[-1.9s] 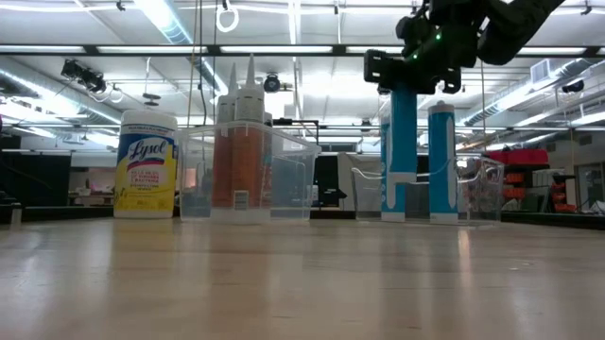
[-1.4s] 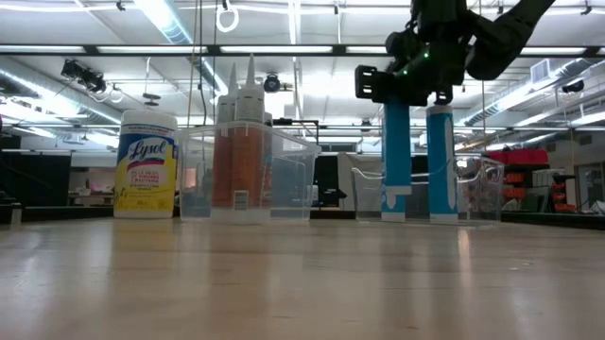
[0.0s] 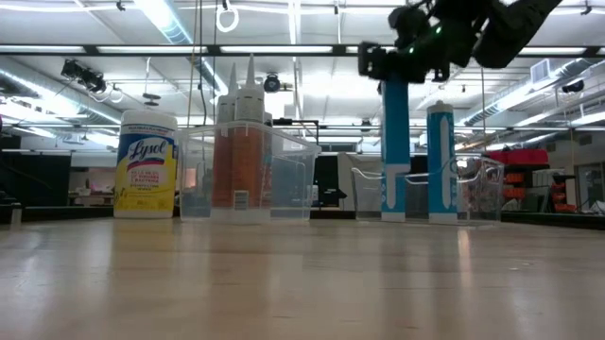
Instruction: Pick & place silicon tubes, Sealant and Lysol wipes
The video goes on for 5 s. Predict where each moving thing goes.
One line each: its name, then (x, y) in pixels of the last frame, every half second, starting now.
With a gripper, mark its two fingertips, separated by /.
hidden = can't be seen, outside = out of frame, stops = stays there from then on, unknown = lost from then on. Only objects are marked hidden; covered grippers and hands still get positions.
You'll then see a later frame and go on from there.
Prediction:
blue silicone tube: (396, 117) (437, 61) (495, 96) (487, 99) (483, 119) (480, 138) (479, 147) (482, 151) (484, 160) stops
robot's right gripper: (369, 77)/(387, 79) (407, 18)/(423, 26) (464, 56)/(483, 62) (459, 55)/(478, 61) (449, 85)/(467, 91) (451, 97)/(468, 101) (446, 108)/(464, 111) (449, 110)/(468, 112) (458, 125)/(477, 129) (454, 124)/(472, 128) (445, 125)/(467, 130)

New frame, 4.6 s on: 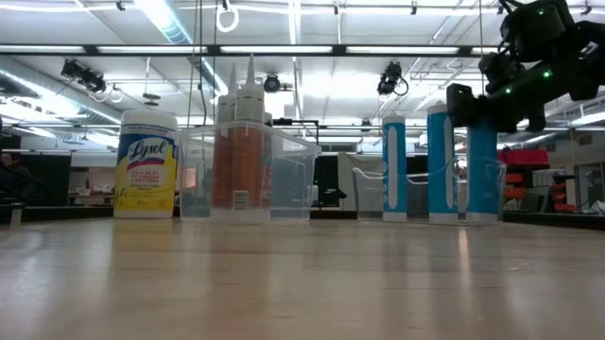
robot's left gripper: outside outside outside outside outside outside outside outside outside (212, 13)/(212, 13) (175, 31)/(175, 31)
robot's right gripper: (452, 125)/(471, 129) (444, 123)/(466, 129) (446, 120)/(468, 126) (443, 105)/(465, 108) (441, 86)/(464, 88) (423, 9)/(432, 21) outside outside (449, 10)/(449, 10) (432, 10)/(432, 10) (415, 25)/(415, 25)

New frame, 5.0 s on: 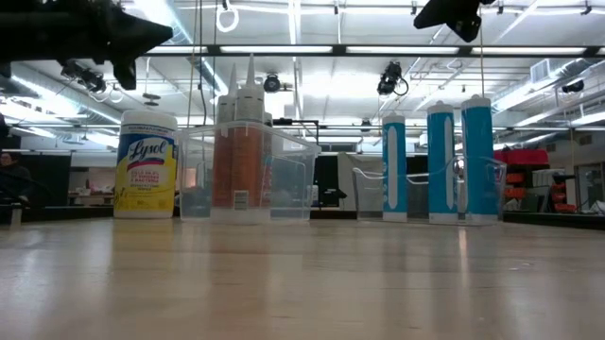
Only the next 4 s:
robot's left gripper: (175, 31)/(175, 31) (163, 47)/(163, 47) (160, 85)/(160, 85) stops
robot's right gripper: (415, 25)/(415, 25) (412, 22)/(412, 22) (409, 19)/(409, 19) (409, 17)/(409, 17) outside (435, 2)/(435, 2) outside (492, 2)/(492, 3) (482, 30)/(482, 30)

